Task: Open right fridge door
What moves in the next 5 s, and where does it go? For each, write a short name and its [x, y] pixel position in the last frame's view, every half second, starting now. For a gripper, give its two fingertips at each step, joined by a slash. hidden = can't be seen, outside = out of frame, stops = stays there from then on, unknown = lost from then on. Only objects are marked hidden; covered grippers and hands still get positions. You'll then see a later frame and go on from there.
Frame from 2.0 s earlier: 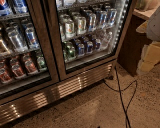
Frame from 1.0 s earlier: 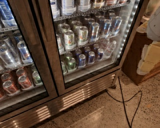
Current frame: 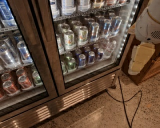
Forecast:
robot gripper: [128, 32]/[132, 73] [121, 32]/[126, 75] [118, 34]/[124, 75] [116, 35]/[124, 74] [115, 37]/[125, 74] [107, 38]/[117, 77] [94, 41]/[106, 84] [95, 42]/[107, 84] [94, 44]/[110, 84] [95, 43]/[111, 85] [95, 41]/[112, 87]

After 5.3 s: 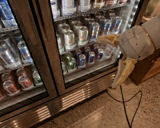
steel-framed glass fridge door: [89, 39] [89, 39] [89, 39] [89, 39] [89, 39] [89, 39] [89, 39] [89, 40] [89, 41] [95, 43] [101, 45]
robot gripper: [96, 40]/[113, 88] [96, 37]/[115, 91] [92, 37]/[113, 93] [89, 39]/[111, 93] [88, 38]/[110, 93] [78, 38]/[103, 95] [68, 37]/[95, 98] [68, 39]/[95, 98] [69, 40]/[95, 99] [70, 34]/[95, 92] [72, 27]/[95, 85]

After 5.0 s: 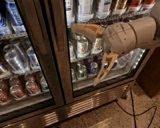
robot gripper: [72, 27]/[95, 85] [72, 20]/[92, 72] [72, 17]/[90, 68] [71, 21]/[89, 70] [70, 32]/[88, 75] [69, 30]/[88, 75] [67, 25]/[85, 72] [61, 27]/[80, 74] [55, 29]/[75, 76] [52, 29]/[71, 77] [56, 27]/[71, 76]

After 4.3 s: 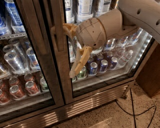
steel-framed glass fridge door: [101, 45] [101, 43] [101, 42] [101, 42] [101, 42] [99, 41] [75, 44] [51, 47] [51, 47] [52, 47] [52, 48]
robot gripper: [51, 30]/[71, 77] [54, 28]/[71, 76] [56, 27]/[64, 70] [56, 27]/[56, 60] [56, 27]/[53, 50] [57, 27]/[54, 49] [54, 37]/[53, 49] [50, 47]/[51, 49] [49, 44]/[50, 46] [50, 55]/[50, 57] [50, 66]/[51, 69]

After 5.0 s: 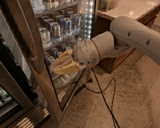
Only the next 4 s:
steel-framed glass fridge door: [52, 48] [54, 48] [55, 49] [60, 48] [65, 48] [83, 46] [126, 39] [128, 35] [128, 32]
robot gripper: [50, 66]/[51, 69] [50, 76]/[51, 79] [50, 87]/[50, 89] [49, 92]/[50, 94] [48, 97]/[49, 100] [48, 101]/[49, 104] stops

